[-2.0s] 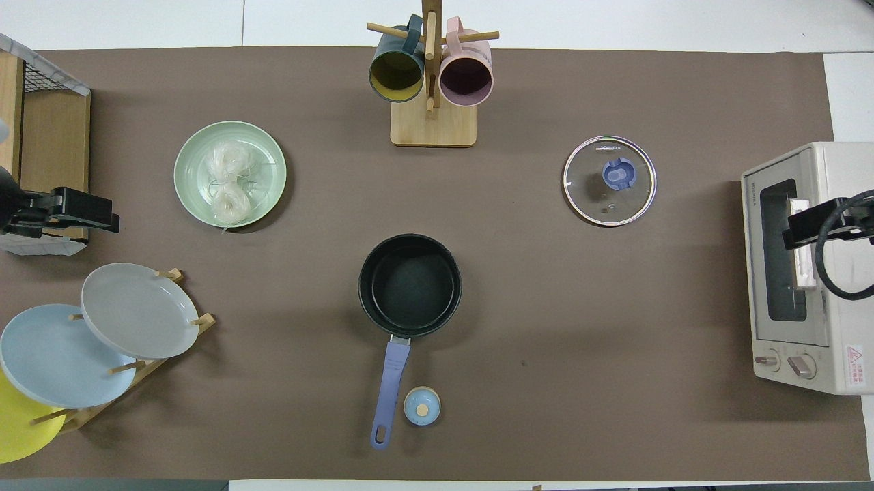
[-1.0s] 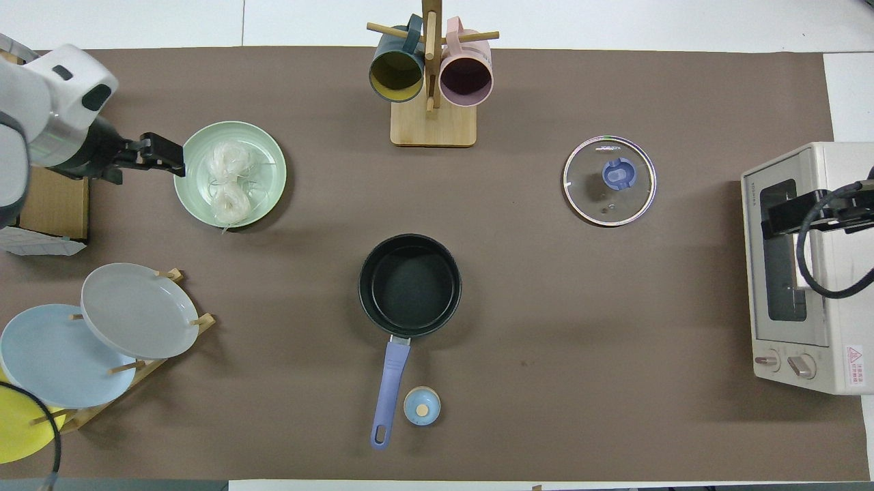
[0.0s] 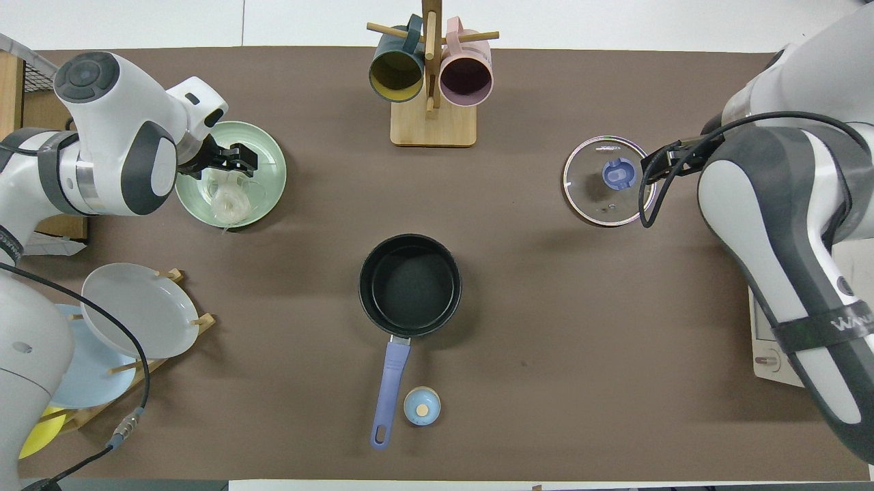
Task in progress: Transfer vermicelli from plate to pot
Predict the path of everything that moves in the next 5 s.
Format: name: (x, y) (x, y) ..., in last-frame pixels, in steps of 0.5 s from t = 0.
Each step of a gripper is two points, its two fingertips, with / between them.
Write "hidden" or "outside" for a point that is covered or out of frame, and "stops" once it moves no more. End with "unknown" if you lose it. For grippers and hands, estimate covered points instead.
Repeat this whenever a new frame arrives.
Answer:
white vermicelli bundle: (229, 183) (229, 183) (227, 183) (274, 223) (322, 252) (369, 278) (417, 304) (420, 298) (417, 294) (413, 290) (411, 289)
glass lid with blue knob: (609, 181) (609, 181) (609, 181) (609, 181) (609, 181) (609, 181) (609, 181) (609, 181) (606, 181) (604, 181) (591, 187)
robot's left gripper: (247, 171)/(199, 173) (243, 175)/(210, 177) (233, 166)/(219, 166) (250, 187)/(233, 191) (386, 286)/(370, 289) (400, 293)/(386, 296) (418, 286)/(405, 290) (423, 281)/(411, 285) (417, 273)/(405, 277) (417, 269)/(400, 274) (335, 212)/(271, 232)
robot's right gripper: (706, 169)/(648, 177) (681, 168)/(627, 176) (660, 171)/(610, 178) (643, 171)/(596, 178) (637, 170)/(590, 178) (635, 169)/(590, 178) (633, 168)/(591, 177) (632, 170)/(593, 180) (629, 171)/(597, 180) (630, 168)/(598, 177) (633, 165)/(599, 176)

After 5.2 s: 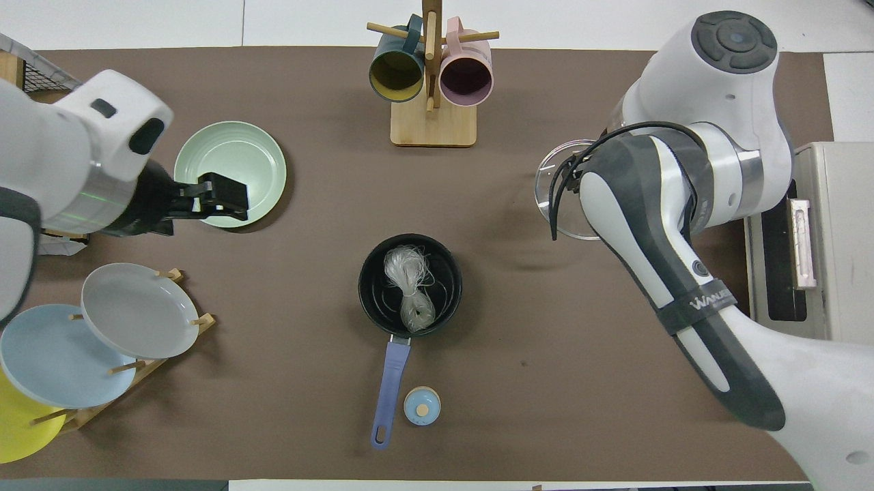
glass lid with blue knob: (586, 190) (498, 226) (422, 269) (406, 281) (406, 282) (407, 282) hidden hidden hidden (408, 284) (408, 284)
robot's left gripper: (242, 210)/(173, 225) (152, 218)/(84, 224) (146, 221)/(75, 225) (144, 224)/(71, 228) (160, 228)/(88, 230) (155, 227)/(83, 230) stops
robot's right gripper: (613, 175)/(577, 186) (527, 216)/(485, 220) (440, 262)/(399, 259) (424, 285)/(385, 284) (426, 286)/(388, 285) (427, 285)/(389, 285) (426, 282)/(388, 282) (426, 283)/(389, 282) (429, 280)/(382, 279) (436, 271)/(379, 268) (493, 248)/(430, 243)

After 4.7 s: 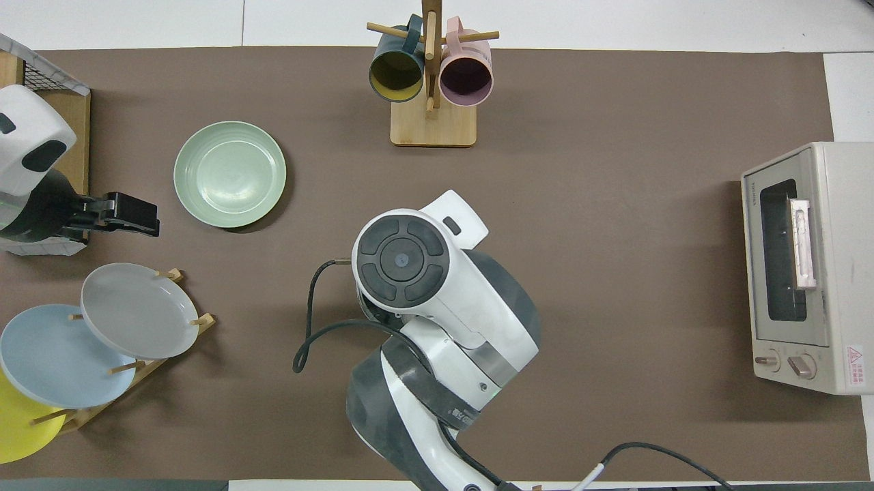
robot's right gripper: (444, 266)/(386, 262) (547, 234)/(480, 229) (744, 243)/(663, 250) (846, 256)/(763, 265) (850, 252)/(768, 261) (848, 253)/(767, 262) (846, 253)/(765, 263) (846, 256)/(767, 263) (836, 247)/(760, 254) (856, 244)/(777, 249) (862, 243)/(782, 247)

